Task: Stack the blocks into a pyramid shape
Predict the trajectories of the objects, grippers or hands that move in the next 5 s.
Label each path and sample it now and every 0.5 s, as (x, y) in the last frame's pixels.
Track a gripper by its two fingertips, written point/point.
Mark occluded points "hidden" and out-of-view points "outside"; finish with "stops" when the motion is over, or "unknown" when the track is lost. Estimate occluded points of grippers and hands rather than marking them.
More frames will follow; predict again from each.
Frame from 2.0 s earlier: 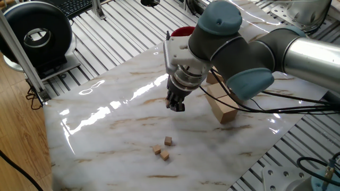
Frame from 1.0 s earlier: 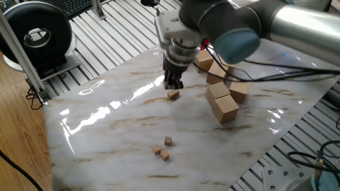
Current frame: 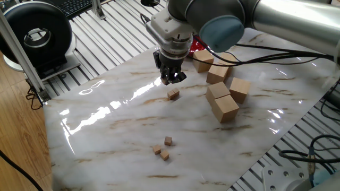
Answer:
small wooden cube: (165, 81) (164, 83) (163, 85) (162, 87) (161, 88) (160, 90) (163, 91) (164, 93) (166, 95) stops
gripper: (166, 82)/(164, 80) (165, 85)/(163, 83) (164, 88)/(162, 86) (163, 89)/(161, 87) (162, 90)/(160, 89) (161, 92)/(159, 90) (164, 94)/(162, 91) (165, 96)/(163, 93) stops

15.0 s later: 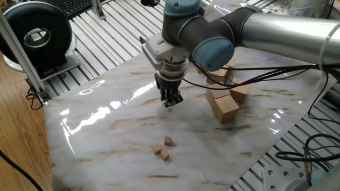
gripper: (168, 106)/(163, 100) (166, 107)/(161, 101) (161, 111)/(159, 103) (161, 115)/(162, 108) (162, 120)/(166, 113) (158, 127)/(162, 121) (158, 131)/(163, 124) (159, 133)/(164, 126) (160, 135)/(164, 128) (160, 136)/(164, 129) (160, 136)/(162, 131)

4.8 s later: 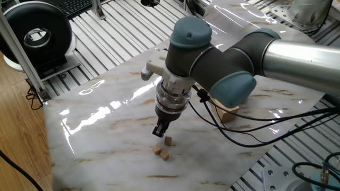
gripper: (160, 136)/(163, 130) (159, 136)/(162, 131) (160, 138)/(164, 129) (167, 138)/(171, 130) (165, 136)/(169, 128) (164, 134)/(168, 126) (167, 133)/(172, 125) (163, 134)/(168, 126) (165, 133)/(169, 125) (162, 135)/(166, 128) (162, 136)/(167, 129)

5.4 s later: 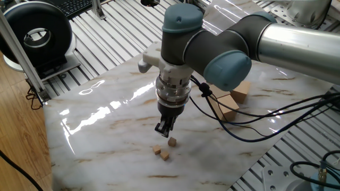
gripper: (164, 136)/(169, 129) (166, 137)/(171, 130) (167, 139)/(172, 132) (167, 141)/(173, 131) (167, 142)/(172, 133) (168, 143)/(173, 134) (167, 142)/(173, 133) (168, 140)/(173, 131) (169, 141)/(175, 131) stops

